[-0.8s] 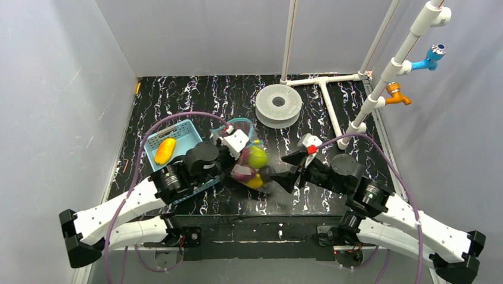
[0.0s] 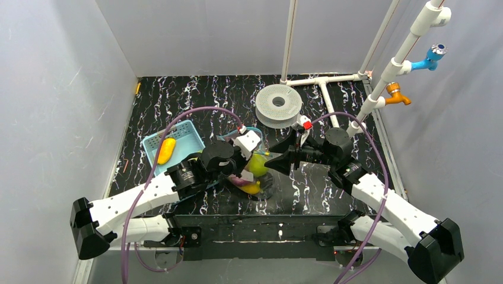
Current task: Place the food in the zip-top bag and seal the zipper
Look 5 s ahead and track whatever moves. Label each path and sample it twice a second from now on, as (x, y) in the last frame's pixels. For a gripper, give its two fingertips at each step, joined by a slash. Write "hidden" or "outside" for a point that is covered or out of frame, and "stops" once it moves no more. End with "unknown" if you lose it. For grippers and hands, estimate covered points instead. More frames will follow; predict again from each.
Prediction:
clear zip-top bag of fruit: (248, 163) (248, 163) (248, 164) (248, 165) (248, 169) (248, 169) (249, 169) (255, 167) (267, 166) (277, 166) (280, 169)
robot's left gripper: (253, 155)/(253, 155) (253, 155)/(253, 155) (252, 154)/(252, 154) (255, 150)/(265, 169) (262, 143)/(266, 163) (272, 146)/(273, 155) (273, 153)/(273, 153) (270, 148)/(270, 148) (259, 149)/(259, 149) (248, 155)/(248, 156) (247, 165)/(248, 165)
robot's right gripper: (265, 163)/(269, 149) (265, 157)/(267, 150) (264, 156)/(264, 156) (264, 156)/(264, 156) (266, 156)/(266, 156) (267, 157)/(267, 157) (267, 156)/(267, 156) (272, 151)/(272, 151) (290, 143)/(290, 143) (306, 144)/(306, 144) (314, 147)/(314, 147)

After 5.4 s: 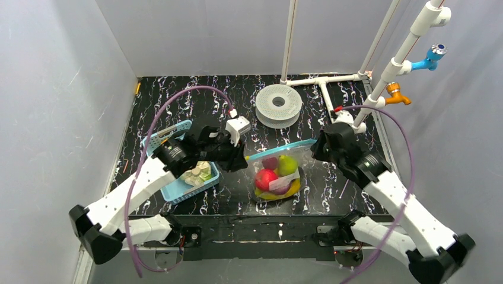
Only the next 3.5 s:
clear zip-top bag of fruit: (280, 169) (279, 163) (281, 159) (287, 161) stops
robot's left gripper: (246, 161)/(248, 164) (224, 145)/(242, 155) (216, 138)/(236, 151) (201, 129)/(225, 141) (172, 119)/(200, 127) (141, 111)/(174, 117) (108, 116)/(144, 119) (103, 118)/(139, 120)
robot's right gripper: (313, 147)/(313, 147) (313, 139)/(313, 139) (317, 152)/(317, 152) (323, 168)/(324, 168) (319, 152)/(337, 161) (335, 131)/(360, 136) (365, 125)/(393, 132) (374, 124)/(402, 134)

